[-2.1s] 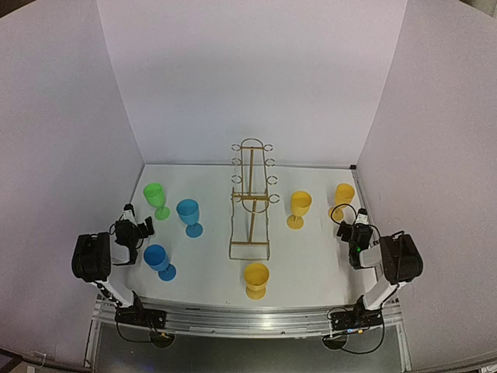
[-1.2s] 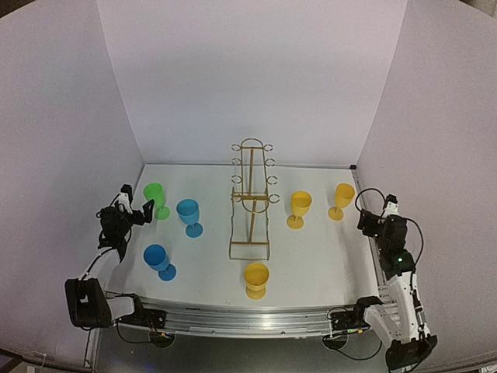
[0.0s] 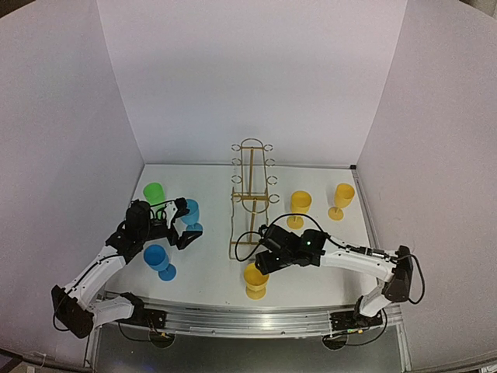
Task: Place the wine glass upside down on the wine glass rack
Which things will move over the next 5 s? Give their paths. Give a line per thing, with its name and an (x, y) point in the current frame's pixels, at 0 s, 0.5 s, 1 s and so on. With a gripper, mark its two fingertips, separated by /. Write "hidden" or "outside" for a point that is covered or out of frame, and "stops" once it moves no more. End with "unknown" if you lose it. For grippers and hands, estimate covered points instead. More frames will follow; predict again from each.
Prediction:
yellow wine glass: (256, 279) (253, 278) (230, 270) (213, 210) (192, 142) (184, 121) (180, 130) (183, 137) (179, 157) (187, 177) (192, 183)
left gripper: (203, 232)/(189, 211) (202, 230)/(188, 209) (195, 213)/(177, 197) (157, 155)/(137, 150) (168, 148)/(162, 144) (181, 139)/(176, 136) (189, 132)/(182, 131) (194, 143)/(182, 138) (194, 173)/(178, 154) (199, 201)/(187, 172) (201, 211)/(192, 178)
right gripper: (256, 263)/(262, 273) (256, 269)/(261, 275) (240, 255)/(244, 258) (230, 198)/(230, 199) (216, 147)/(216, 138) (209, 135)/(209, 122) (202, 143)/(205, 128) (196, 165)/(217, 139) (208, 196)/(230, 163) (203, 218)/(222, 187) (200, 222)/(216, 195)

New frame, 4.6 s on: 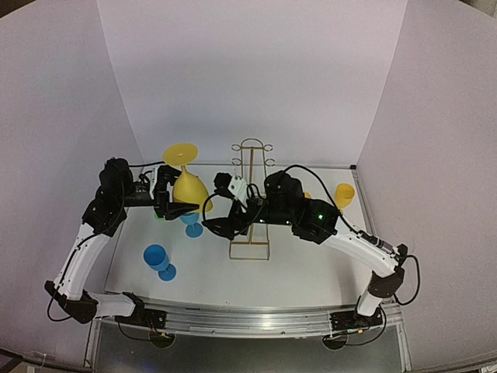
yellow wine glass: (189, 181) (192, 184) (195, 185) (197, 186) (204, 186) (245, 160) (294, 143) (299, 157) (292, 163) (285, 167) (280, 170)
left gripper: (200, 207)/(189, 176) (202, 212)/(193, 179) (204, 215)/(196, 181) (204, 216)/(197, 181) (202, 218)/(198, 180) (202, 210)/(194, 174) (201, 200)/(187, 174) (200, 194)/(182, 175) (202, 191)/(183, 175) stops
right gripper: (202, 223)/(220, 192) (199, 222)/(215, 196) (198, 220)/(210, 200) (200, 217)/(209, 207) (207, 215)/(212, 210) (242, 189)/(246, 186) (289, 169)/(292, 166) (297, 180)/(300, 177) (290, 185)/(293, 182) (284, 188)/(287, 185) (279, 190)/(282, 187)

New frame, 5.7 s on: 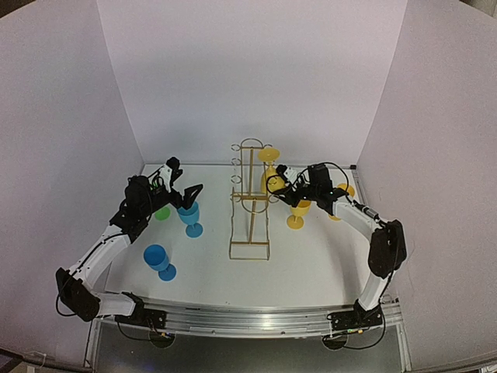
yellow wine glass: (299, 208) (299, 208) (299, 208) (299, 208) (299, 208) (300, 204) (305, 190) (309, 176) (301, 152) (231, 132) (177, 146)
left gripper: (203, 185)/(183, 171) (203, 186)/(183, 172) (202, 186)/(183, 171) (202, 186)/(182, 171) (202, 187)/(182, 172) (201, 189)/(182, 173) (199, 188)/(181, 173) (197, 188)/(179, 173) (195, 188)/(179, 174) (189, 183)/(180, 170) (175, 161)/(171, 157)
right gripper: (273, 194)/(276, 190) (270, 195)/(274, 191) (270, 198)/(275, 191) (271, 200)/(277, 189) (275, 197)/(281, 188) (285, 189)/(290, 184) (298, 181)/(302, 176) (311, 174)/(314, 168) (314, 155)/(315, 148) (252, 133)/(254, 126) (201, 149)/(201, 140)

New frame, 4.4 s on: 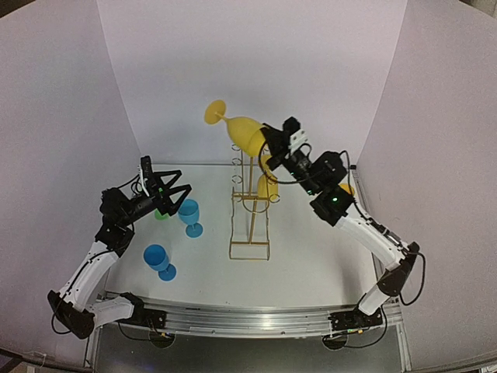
yellow wine glass: (240, 130) (179, 146) (168, 147) (170, 151) (172, 156) (181, 186) (191, 201) (193, 201) (194, 200) (214, 180) (300, 154)
left gripper: (191, 186)/(181, 172) (176, 163)/(172, 158) (172, 154)/(167, 152) (177, 161)/(168, 155) (181, 170)/(168, 159) (187, 211)/(176, 186) (193, 228)/(186, 199) (195, 228)/(189, 200) (193, 230)/(189, 196) (191, 219)/(181, 184) (189, 202)/(173, 179)
right gripper: (261, 130)/(263, 124) (203, 148)/(203, 140) (191, 154)/(193, 143) (187, 169)/(199, 150) (184, 186)/(207, 158) (201, 213)/(218, 183) (198, 231)/(211, 208) (195, 233)/(205, 221) (197, 230)/(203, 225) (213, 210)/(218, 206) (290, 180)/(294, 177)

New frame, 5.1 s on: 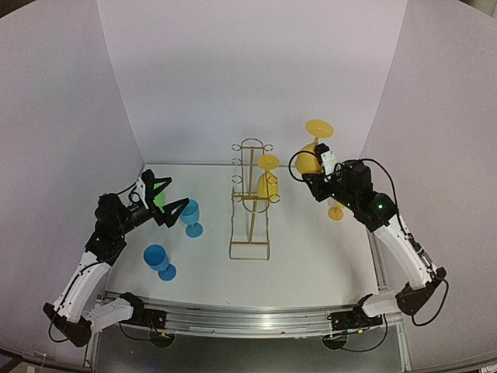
yellow wine glass: (313, 151) (301, 181) (292, 180) (283, 184) (279, 189) (277, 192) (277, 193) (276, 196) (274, 197) (270, 197) (269, 197)
left gripper: (189, 200)/(172, 179) (194, 197)/(174, 185) (199, 196)/(179, 184) (201, 194)/(181, 183) (201, 194)/(182, 183) (201, 194)/(182, 183) (203, 197)/(184, 183) (206, 197)/(188, 182) stops
right gripper: (302, 176)/(306, 173) (296, 204)/(300, 200) (286, 201)/(290, 198) (280, 205)/(284, 202) (276, 210)/(280, 207) (274, 212)/(278, 209) (274, 212)/(278, 209) (273, 215)/(277, 210) (270, 219)/(278, 208) (272, 218)/(281, 208) (281, 222)/(290, 212)

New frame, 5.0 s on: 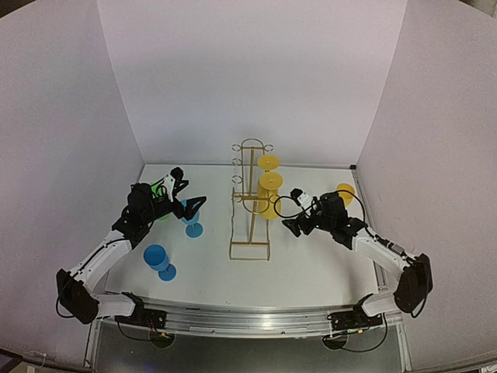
yellow wine glass: (342, 200) (342, 200) (342, 200) (342, 200) (344, 192) (335, 133) (249, 118) (216, 119) (198, 122) (189, 122) (186, 120)
left gripper: (207, 197)/(189, 182) (205, 197)/(187, 182) (204, 199)/(186, 183) (203, 198)/(184, 183) (202, 198)/(183, 183) (196, 177)/(183, 168) (187, 146)/(182, 142) (186, 136)/(184, 138) (187, 132)/(186, 139) (187, 130)/(186, 139) (184, 128)/(183, 136)
right gripper: (282, 222)/(290, 212) (307, 207)/(315, 204) (346, 189)/(353, 186) (349, 192)/(353, 191) (351, 187)/(355, 185) (349, 140)/(353, 133) (269, 126)/(270, 117) (236, 127)/(237, 118) (218, 128)/(220, 121) (209, 130)/(211, 122) (207, 131)/(208, 123)

